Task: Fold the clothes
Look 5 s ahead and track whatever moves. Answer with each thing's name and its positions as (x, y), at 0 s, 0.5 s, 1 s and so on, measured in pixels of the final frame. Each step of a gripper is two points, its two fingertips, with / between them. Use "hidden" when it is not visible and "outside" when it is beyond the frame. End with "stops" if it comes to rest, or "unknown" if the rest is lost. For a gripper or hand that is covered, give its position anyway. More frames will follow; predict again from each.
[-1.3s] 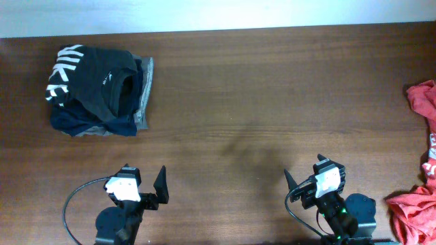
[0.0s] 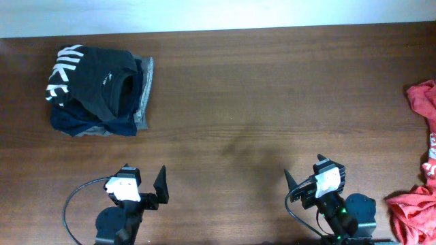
robot's left gripper: (129, 166)/(163, 167) (129, 166)/(163, 167) (129, 166)/(163, 167) (129, 166)/(163, 167) (129, 166)/(163, 167) (129, 166)/(163, 167) (129, 166)/(163, 167) (129, 166)/(163, 167) (129, 166)/(163, 167) (123, 161)/(157, 161) (125, 146)/(163, 152)
robot's right gripper: (286, 171)/(318, 156) (286, 171)/(318, 156) (286, 171)/(318, 156) (286, 171)/(318, 156) (286, 171)/(318, 156) (286, 171)/(318, 156) (286, 171)/(318, 156) (286, 171)/(318, 156) (286, 171)/(318, 156) (274, 175)/(301, 153) (297, 141)/(330, 141)

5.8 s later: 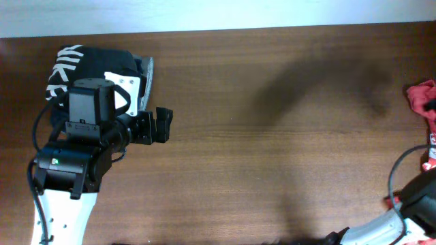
red T-shirt: (426, 174) (426, 174) (420, 150) (293, 108) (252, 129) (253, 129) (253, 129) (251, 128) (237, 124) (223, 118) (207, 111)
robot's left gripper: (132, 112)/(170, 114) (133, 112)/(170, 115) (133, 114)/(171, 117) (113, 118)/(155, 120) (117, 129)/(157, 131) (191, 123)/(217, 131) (207, 127)/(215, 129) (201, 111)/(201, 111) (169, 75)/(169, 75) (172, 60)/(172, 60) (178, 38)/(178, 38)
robot's right gripper: (424, 109)/outside outside (411, 113)/(411, 113) (248, 110)/(249, 110) (222, 134)/(228, 131) (323, 101)/(345, 111) (326, 110)/(346, 121) (326, 110)/(346, 121) (315, 127)/(333, 138) (303, 106)/(314, 113) (301, 102)/(313, 107)

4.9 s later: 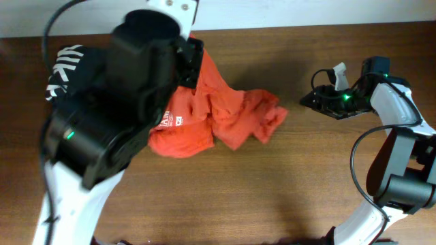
red T-shirt: (208, 111) (206, 110) (173, 129) (178, 124) (193, 112) (162, 110) (140, 116) (143, 106) (144, 106) (157, 109) (188, 115)
robot's left gripper: (180, 36)/(180, 36) (182, 20)/(182, 20) (126, 41)/(126, 41) (175, 46)/(175, 46) outside outside outside outside outside outside outside
robot's right gripper: (301, 102)/(312, 107) (288, 101)/(297, 105) (249, 110)/(259, 108) (238, 118)/(250, 111) (263, 125)/(285, 109) (234, 141)/(248, 120) (193, 175)/(197, 145) (185, 158)/(191, 130) (190, 148)/(198, 121) (193, 138)/(193, 136) (277, 102)/(278, 102)

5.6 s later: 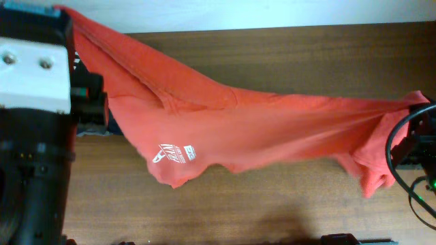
red T-shirt: (225, 122) (228, 136) (238, 151) (228, 124) (240, 137) (267, 152) (290, 168) (299, 172) (289, 158) (294, 147) (314, 141)
robot's left gripper: (67, 29)/(67, 29) (52, 59)/(52, 59) (47, 69)/(47, 69) (83, 44)/(83, 44) (121, 23)/(121, 23) (215, 83)/(215, 83) (113, 62)/(116, 63) (131, 87)/(139, 90) (136, 81)/(158, 91) (189, 87)/(204, 96) (177, 103)/(193, 116)
robot's right gripper: (412, 96)/(412, 96) outside (401, 97)/(401, 97) (387, 93)/(387, 93) (390, 98)/(390, 98) (388, 102)/(388, 102) (386, 110)/(386, 110) (390, 117)/(391, 117) (336, 82)/(336, 81) (342, 85)/(342, 84) (378, 52)/(379, 52)

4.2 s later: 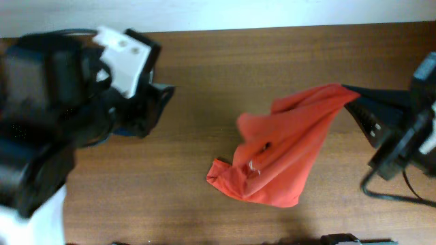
red T-shirt: (281, 148) (302, 147) (322, 136) (341, 124) (342, 122) (344, 121) (347, 120) (334, 121) (298, 125) (262, 129) (249, 143)
robot's left gripper: (152, 82)/(173, 93) (185, 91)/(200, 102) (175, 98)/(191, 111) (207, 114)/(222, 130) (276, 118)/(286, 135) (308, 148)/(314, 160) (321, 135)/(326, 144) (327, 136)/(327, 136) (258, 113)/(258, 113) (139, 94)/(139, 94) (105, 97)/(105, 97)
robot's right gripper: (337, 91)/(337, 91) (352, 73)/(352, 73) (395, 50)/(395, 50) (420, 36)/(421, 36) (423, 26)/(423, 26) (422, 26)/(423, 26) (422, 26)/(422, 26) (424, 28)/(424, 28) (425, 53)/(425, 53) (412, 91)/(412, 91) (407, 126)/(407, 126)

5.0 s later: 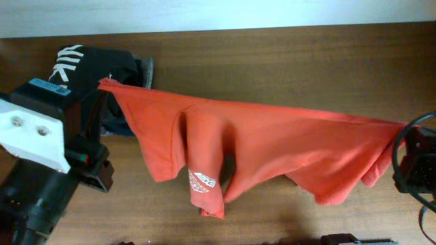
red T-shirt: (249, 143) (238, 140) (198, 140) (158, 140) (123, 136) (110, 121) (97, 105) (84, 104) (77, 116) (76, 116) (71, 119)
robot's left gripper: (105, 97)/(105, 97) (103, 78)/(103, 78) (106, 66)/(106, 66) (73, 64)/(73, 64) (40, 32)/(40, 32) outside outside outside outside outside outside
robot's right gripper: (407, 126)/(407, 126) (397, 133)/(397, 133) (341, 90)/(341, 90) (321, 99)/(322, 98) (244, 122)/(253, 110) (210, 151)/(216, 130) (179, 174)/(182, 151) (158, 179)/(161, 154) (146, 173)/(148, 152) (140, 170)/(142, 152) (130, 160)/(130, 160)

